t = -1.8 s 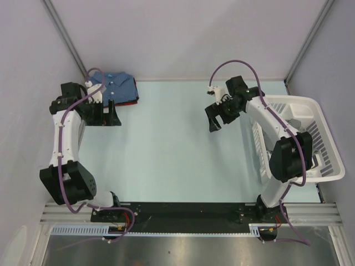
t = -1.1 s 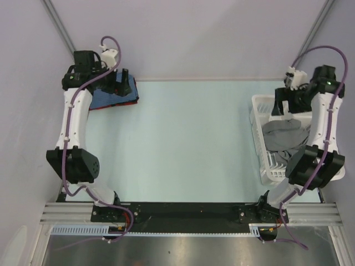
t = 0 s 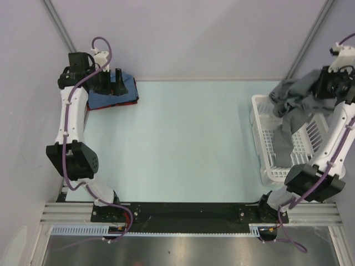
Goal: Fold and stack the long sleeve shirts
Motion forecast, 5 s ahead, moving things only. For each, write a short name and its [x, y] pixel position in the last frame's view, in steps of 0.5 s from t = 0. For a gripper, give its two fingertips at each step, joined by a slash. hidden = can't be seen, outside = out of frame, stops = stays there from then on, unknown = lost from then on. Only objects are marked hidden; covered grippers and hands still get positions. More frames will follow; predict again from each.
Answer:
grey long sleeve shirt: [298, 109] [222, 98] [179, 99] [178, 99] [194, 88] [206, 99] [199, 123] [201, 133] [202, 137] [188, 134] [181, 133]
robot's left gripper: [111, 90]/[127, 91] [85, 96]/[101, 94] [85, 98]/[100, 95] [132, 111]/[142, 117] [176, 84]/[186, 94] [160, 40]/[161, 41] [116, 72]/[129, 78] [139, 115]/[150, 124] [163, 131]/[164, 132] [121, 113]/[128, 114] [120, 118]/[131, 123]
robot's right gripper: [311, 88]/[311, 88] [210, 39]/[210, 39] outside [149, 0]/[149, 0] outside outside [208, 45]/[208, 45] [213, 121]/[229, 114] [212, 130]/[226, 124] [211, 141]/[224, 134] [202, 144]/[207, 143]

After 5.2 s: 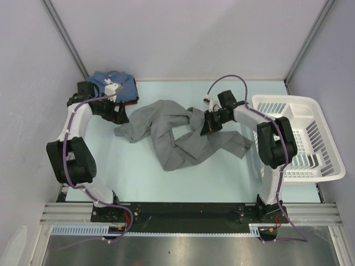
grey long sleeve shirt: [181, 133] [190, 118] [196, 111] [200, 107] [205, 108] [221, 113] [202, 132] [186, 139] stops
robot's left gripper: [116, 115]/[128, 121] [129, 118]/[140, 128] [146, 115]/[157, 127] [157, 111]/[163, 116] [138, 104]/[138, 104] [123, 122]/[123, 122] [131, 105]/[131, 105] [123, 102]/[131, 104] [160, 142]/[163, 153] [159, 166]/[157, 183] [156, 169]/[156, 169]
robot's right gripper: [202, 135]/[202, 135] [208, 64]/[208, 64] [205, 47]/[205, 47] [205, 40]/[205, 40] [231, 47]/[231, 47] [305, 58]/[305, 58] [255, 48]/[255, 48] [211, 78]/[226, 74] [212, 132]/[222, 123] [214, 176]/[218, 163] [218, 171]/[218, 171]

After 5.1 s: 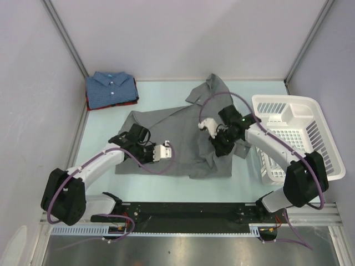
grey long sleeve shirt: [185, 136] [190, 123] [191, 119] [191, 119] [191, 119] [190, 119] [187, 119] [191, 125] [186, 133] [185, 135] [182, 135]
robot's left gripper: [154, 163]/[154, 163] [157, 150]/[158, 166] [151, 138]/[157, 151] [150, 133]/[157, 146] [140, 129]/[149, 141] [138, 128]/[147, 140] [140, 143]/[144, 151] [134, 155]/[135, 163] [146, 143]/[148, 162] [166, 120]/[176, 139] [175, 122]/[184, 141]
robot's right gripper: [217, 156]/[217, 156] [210, 88]/[210, 88] [214, 106]/[226, 100] [225, 150]/[232, 138] [231, 153]/[236, 145] [226, 137]/[226, 137] [242, 110]/[242, 110] [256, 140]/[256, 140] [250, 145]/[250, 145] [249, 124]/[249, 124] [204, 132]/[204, 132]

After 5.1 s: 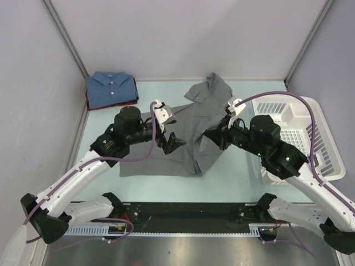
grey long sleeve shirt: [182, 135] [181, 135] [181, 135] [181, 141] [182, 148] [183, 149] [183, 149] [183, 148] [183, 145] [182, 145] [185, 141]
robot's left gripper: [177, 122]/[186, 141] [199, 122]/[207, 142] [204, 147]/[204, 147] [206, 187]/[206, 187] [195, 223]/[195, 223] [189, 223]/[189, 223] [186, 222]/[186, 222] [186, 219]/[186, 219] [195, 200]/[195, 201] [188, 204]/[188, 204] [195, 154]/[195, 154]
robot's right gripper: [204, 131]/[204, 131] [203, 129]/[203, 129] [212, 124]/[225, 107] [212, 117]/[223, 109] [205, 146]/[214, 135] [206, 144]/[216, 133] [221, 152]/[221, 152] [224, 153]/[230, 146] [223, 160]/[228, 155] [231, 158]/[235, 153] [228, 146]/[237, 136]

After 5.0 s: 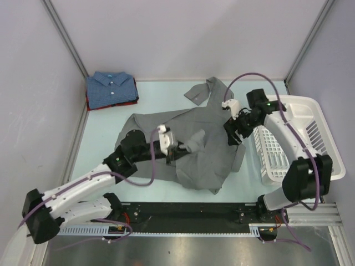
grey long sleeve shirt: [185, 141] [185, 142] [185, 141] [185, 140] [185, 139] [185, 139] [185, 139] [185, 139] [187, 137] [188, 134] [189, 131]
robot's left gripper: [194, 150]/[194, 150] [196, 154]/[196, 155] [168, 118]/[169, 132] [150, 122]/[154, 130] [135, 122]/[138, 125] [147, 119]/[152, 127] [132, 157]/[133, 167] [126, 176]/[126, 182] [123, 178]/[123, 178] [122, 165]/[122, 165] [125, 150]/[125, 150]
robot's right gripper: [228, 144]/[237, 134] [217, 155]/[225, 145] [216, 161]/[223, 152] [223, 161]/[229, 154] [223, 148]/[229, 142] [219, 149]/[227, 140] [231, 157]/[231, 157] [235, 151]/[235, 151] [244, 136]/[244, 136] [249, 131]/[249, 131] [235, 96]/[235, 96]

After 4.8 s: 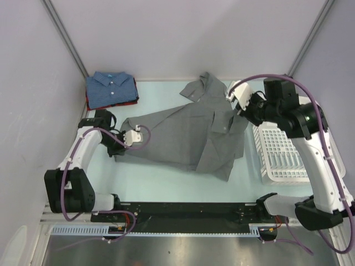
robot's left gripper: [124, 154]/[124, 154] [127, 146]/[127, 146] [128, 142]/[128, 142] [126, 133]/[131, 140] [123, 127]/[130, 135] [116, 146]/[123, 151] [114, 149]/[122, 152] [115, 150]/[123, 153] [118, 158]/[123, 160] [114, 156]/[114, 156] [110, 160]/[110, 160]
robot's right gripper: [243, 112]/[243, 112] [224, 84]/[224, 84] [209, 84]/[209, 84] [191, 114]/[191, 114] [199, 130]/[208, 117] [230, 180]/[232, 169] [231, 169]/[235, 161] [228, 171]/[232, 166] [230, 168]/[230, 168] [236, 168]/[236, 168] [240, 173]/[240, 173]

